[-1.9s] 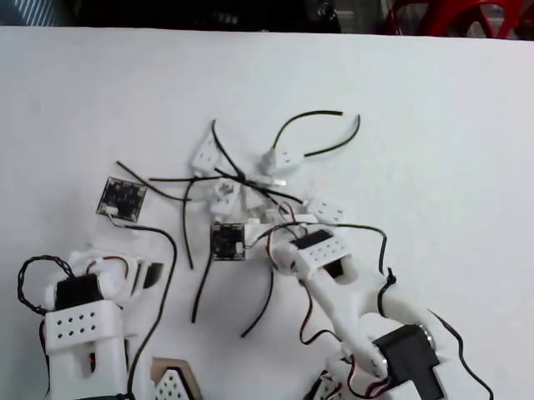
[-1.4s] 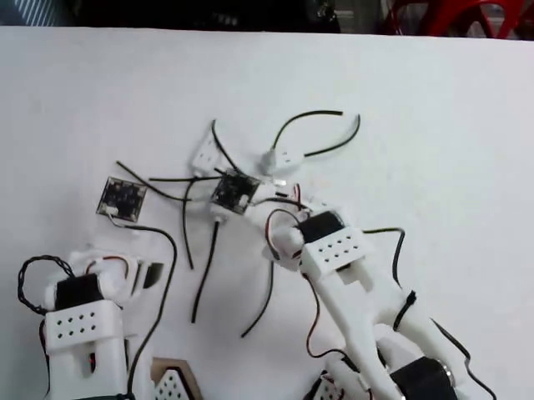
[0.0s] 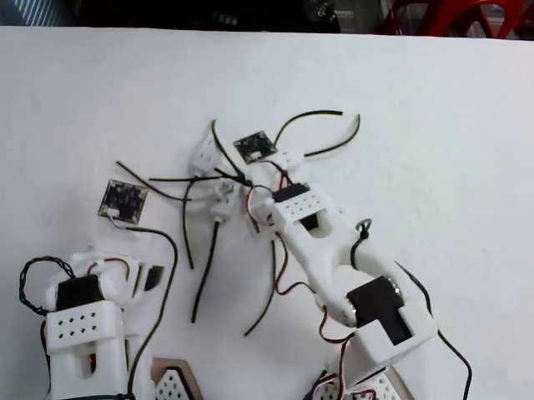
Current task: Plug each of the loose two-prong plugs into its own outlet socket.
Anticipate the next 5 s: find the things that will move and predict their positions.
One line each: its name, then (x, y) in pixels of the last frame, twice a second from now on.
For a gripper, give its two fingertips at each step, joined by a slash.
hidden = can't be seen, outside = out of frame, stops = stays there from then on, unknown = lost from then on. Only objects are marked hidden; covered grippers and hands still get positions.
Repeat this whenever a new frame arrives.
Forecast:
white two-prong plug with black cord: hidden (269, 202) (295, 186) (328, 182) (327, 229) (327, 227) (327, 227) (327, 227) (319, 236) (306, 250) (293, 264)
right gripper: (262, 217)/(282, 208) (266, 204)/(278, 203) (293, 187)/(301, 192) (322, 173)/(334, 183) (328, 194)/(343, 203) (330, 209)/(343, 206) (326, 232)/(336, 217) (327, 236)/(329, 218) (319, 246)/(320, 227) (305, 258)/(308, 241) (291, 271)/(297, 255)

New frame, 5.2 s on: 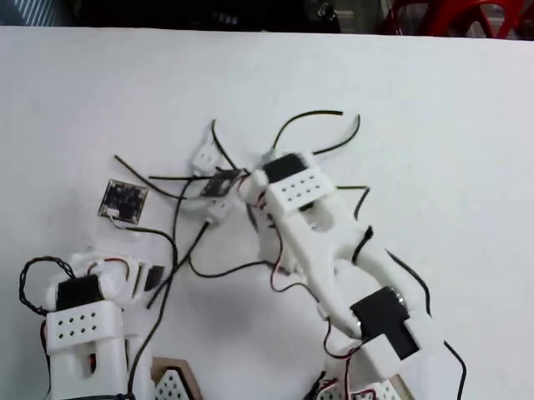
white two-prong plug with black cord: (288, 269) (271, 292) (267, 304) (274, 287) (282, 258) (290, 229) (282, 234) (275, 242) (272, 239) (267, 246) (257, 252)
white two-prong plug with black cord: (206, 195) (205, 194) (204, 193) (204, 193) (204, 193) (204, 193) (201, 190) stops
left gripper: (164, 267)/(159, 267) (164, 267)/(159, 267) (164, 267)/(159, 267) (165, 266)/(159, 266) (165, 265)/(159, 264) (166, 263)/(160, 262) (173, 254)/(167, 253) (178, 250)/(173, 248) (181, 252)/(175, 250) stops
right gripper: (285, 276)/(293, 261) (273, 298)/(282, 282) (275, 313)/(283, 297) (282, 300)/(289, 286) (286, 271)/(295, 259) (290, 242)/(300, 233) (282, 243)/(292, 233) (275, 249)/(285, 238) (272, 247)/(282, 236) (269, 255)/(279, 241) (263, 262)/(273, 247)

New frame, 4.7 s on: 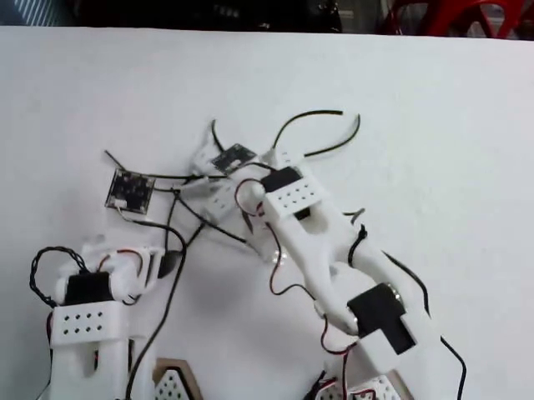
white two-prong plug with black cord: (264, 252) (252, 252) (248, 247) (249, 249) (250, 250) (267, 237) (277, 222) (252, 230) (243, 246) stops
left gripper: (182, 253)/(176, 251) (182, 253)/(176, 251) (182, 253)/(176, 251) (180, 255)/(175, 253) (179, 257)/(174, 254) (178, 256)/(172, 254) (176, 256)/(170, 254) (185, 247)/(180, 245) (209, 223)/(204, 221) (249, 235)/(248, 228) (249, 237)/(249, 230)
right gripper: (269, 261)/(279, 247) (259, 262)/(270, 248) (250, 258)/(260, 242) (255, 263)/(265, 248) (258, 265)/(267, 251) (266, 248)/(276, 236) (268, 232)/(280, 222) (244, 233)/(257, 226) (235, 244)/(246, 238) (240, 245)/(252, 237) (239, 244)/(251, 237)

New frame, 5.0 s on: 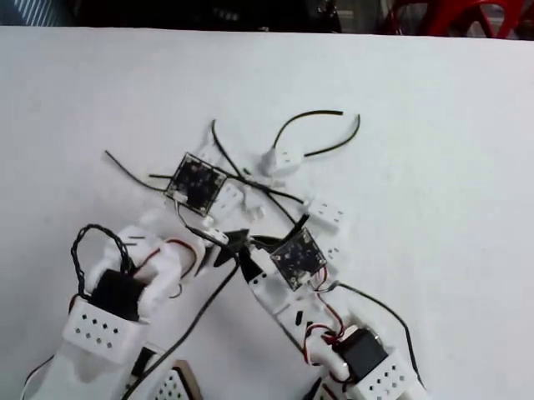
white two-prong plug with black cord: (246, 243) (270, 208) (273, 201) (273, 201) (273, 201) (266, 202) (251, 216) (227, 219) (224, 232) stops
white socket block with black cord: (223, 203) (223, 203) (223, 203) (223, 204) (219, 209) (218, 233) (213, 258) (211, 262) stops
left gripper: (249, 237)/(249, 230) (223, 229)/(219, 225) (234, 230)/(214, 204) (238, 236)/(212, 203) (223, 234)/(207, 209) (218, 259)/(205, 232) (216, 278)/(196, 250) (191, 280)/(174, 252) (174, 270)/(164, 258) (176, 272)/(166, 264) (177, 273)/(167, 266)
right gripper: (239, 244)/(251, 237) (264, 212)/(277, 209) (269, 206)/(281, 202) (269, 206)/(281, 202) (269, 206)/(281, 202) (261, 207)/(275, 203) (256, 230)/(265, 211) (249, 227)/(255, 223) (251, 232)/(257, 228) (244, 223)/(251, 219) (234, 210)/(244, 204)

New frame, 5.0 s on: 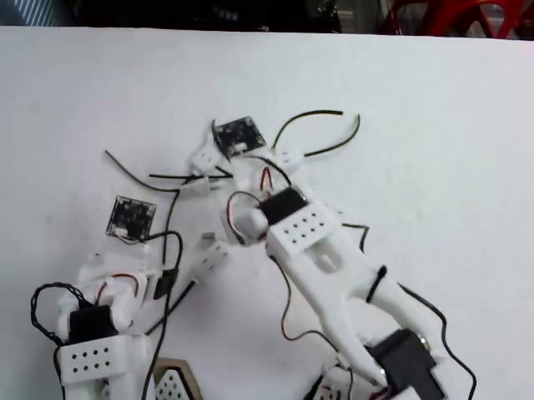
white two-prong plug with black cord: (198, 188) (198, 188) (198, 188) hidden hidden hidden (249, 213) (271, 236) (273, 243) (274, 243) (279, 245)
left gripper: (177, 273)/(167, 266) (171, 272)/(162, 264) (163, 267)/(156, 264) stops
right gripper: (234, 210)/(244, 204) (217, 198)/(232, 193) (199, 204)/(212, 187) (190, 202)/(201, 180) (190, 199)/(199, 182) (211, 209)/(218, 195) (242, 219)/(250, 205) (269, 243)/(278, 230) (274, 253)/(283, 240) (274, 255)/(284, 242) (279, 256)/(288, 243)

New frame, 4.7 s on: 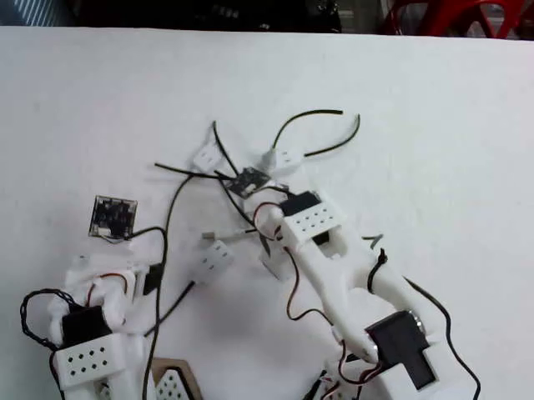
white two-prong plug with black cord: (275, 243) (282, 246) (288, 249) (294, 251) (299, 252) (304, 254) (304, 253) (303, 253) (302, 254) (298, 255) (292, 259)
right gripper: (275, 256)/(285, 242) (281, 256)/(291, 243) (288, 257)/(298, 243) (295, 258)/(304, 243) (301, 259)/(309, 243) (307, 261)/(314, 243) (307, 263)/(316, 244) (306, 264)/(316, 245) (306, 264)/(317, 245) (302, 265)/(313, 247) (295, 269)/(306, 250)

